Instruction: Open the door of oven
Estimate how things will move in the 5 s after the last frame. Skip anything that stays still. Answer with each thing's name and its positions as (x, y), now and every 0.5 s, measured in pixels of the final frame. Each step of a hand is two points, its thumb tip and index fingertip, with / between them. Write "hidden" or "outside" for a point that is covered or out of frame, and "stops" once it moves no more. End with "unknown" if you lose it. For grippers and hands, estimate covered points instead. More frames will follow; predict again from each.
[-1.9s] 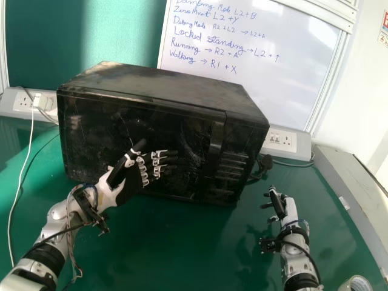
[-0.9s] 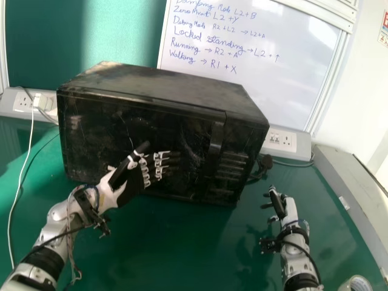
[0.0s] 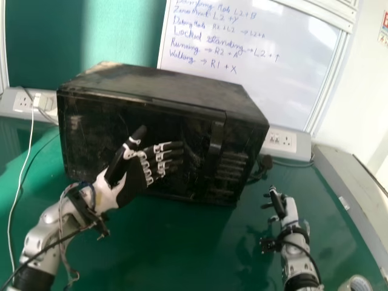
left robot hand: (144, 127)/(183, 144) (139, 115)/(183, 136) (154, 105)/(190, 126) (185, 105)/(205, 128) (200, 113)/(212, 135) (204, 116)/(212, 139) (205, 126)/(208, 148) (201, 125)/(209, 149) (196, 132)/(207, 156) (201, 135)/(209, 158) (201, 133)/(211, 156)

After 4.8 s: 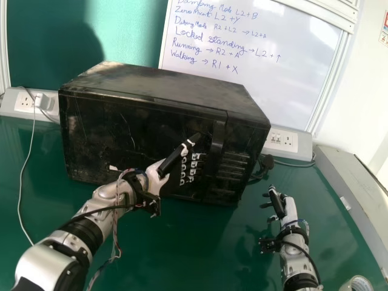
left robot hand: (200, 134)/(210, 157) (204, 132)/(214, 155) (206, 132)/(218, 156) (209, 134)/(222, 160) (211, 139)/(226, 164) (214, 143)/(229, 168) (218, 144)/(232, 174) (221, 142)/(234, 178) (223, 141)/(233, 178) (224, 142)/(230, 179) (222, 145)/(224, 182)

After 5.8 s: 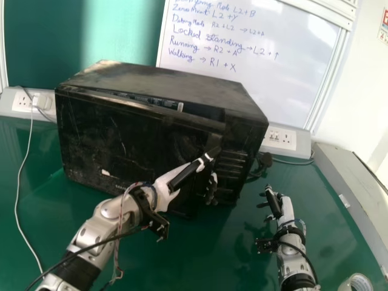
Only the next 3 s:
black microwave door: (136, 153) (131, 155) (125, 157) (120, 159) (119, 162) (119, 165) (118, 167)
left robot hand: (219, 148)/(214, 187) (211, 150)/(204, 193) (202, 153)/(194, 199) (193, 155)/(184, 204) (184, 162)/(176, 215) (174, 169)/(166, 222) (164, 178)/(155, 232)

